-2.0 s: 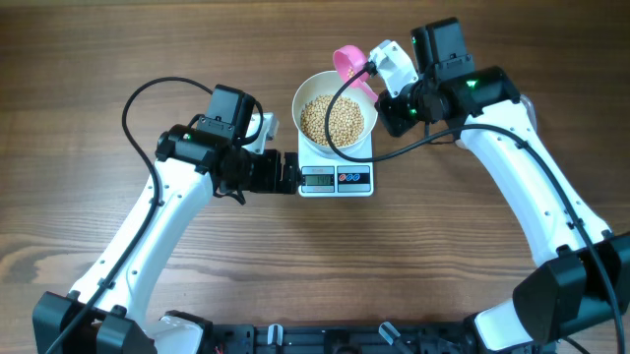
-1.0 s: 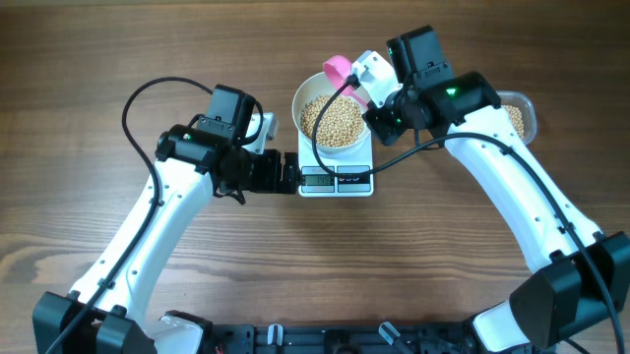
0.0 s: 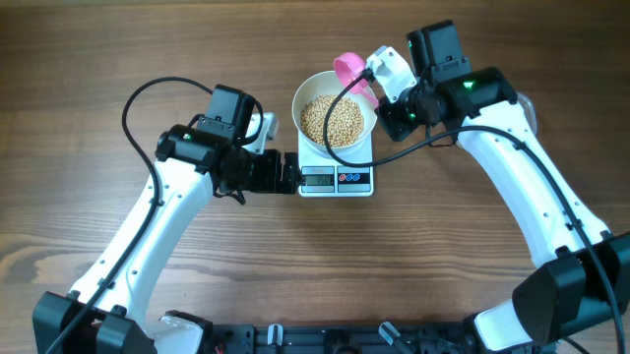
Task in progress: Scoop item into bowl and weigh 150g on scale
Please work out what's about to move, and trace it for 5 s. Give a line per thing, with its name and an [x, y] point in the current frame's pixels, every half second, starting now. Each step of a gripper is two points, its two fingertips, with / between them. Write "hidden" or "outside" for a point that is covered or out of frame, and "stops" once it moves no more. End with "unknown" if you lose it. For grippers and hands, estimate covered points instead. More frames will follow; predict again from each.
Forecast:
pink scoop: [356, 78] [356, 74] [395, 57] [481, 89] [520, 106] [517, 109] [507, 108] [498, 107] [467, 110] [443, 131] [438, 172]
robot's right gripper: [381, 111]/[381, 111] [379, 106]/[379, 106] [412, 92]/[412, 92] [483, 122]/[484, 123] [523, 140]/[524, 140] [510, 133]/[510, 133] [517, 144]/[518, 144] [517, 141]/[517, 141] [472, 138]/[472, 138] [445, 161]/[445, 161] [445, 200]/[445, 201]

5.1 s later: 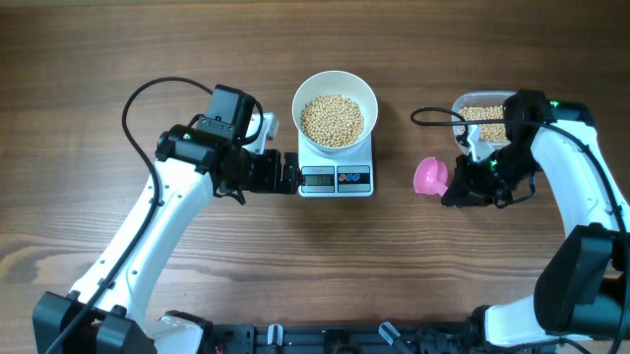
pink scoop: [438, 182] [438, 191] [438, 207] stops
robot's right gripper: [445, 202]/[445, 202] [441, 201]/[447, 203] [437, 201]/[459, 207] [441, 173]/[467, 179] [462, 167]/[516, 164] [489, 192]/[556, 187] [487, 198]/[554, 194] [498, 142]/[568, 138] [474, 168]/[537, 162] [453, 197]/[515, 180] [452, 182]/[514, 170]

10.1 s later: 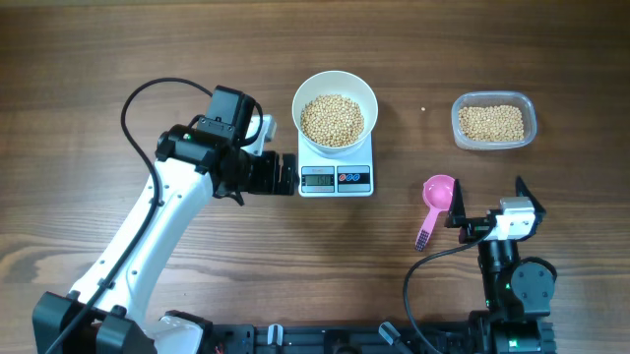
robot's left gripper: [252, 181]/[298, 181] [212, 152]/[264, 153] [168, 153]/[221, 150] [150, 193]/[204, 187] [148, 192]/[202, 187] [146, 185]/[199, 179] [160, 190]/[209, 185] stops

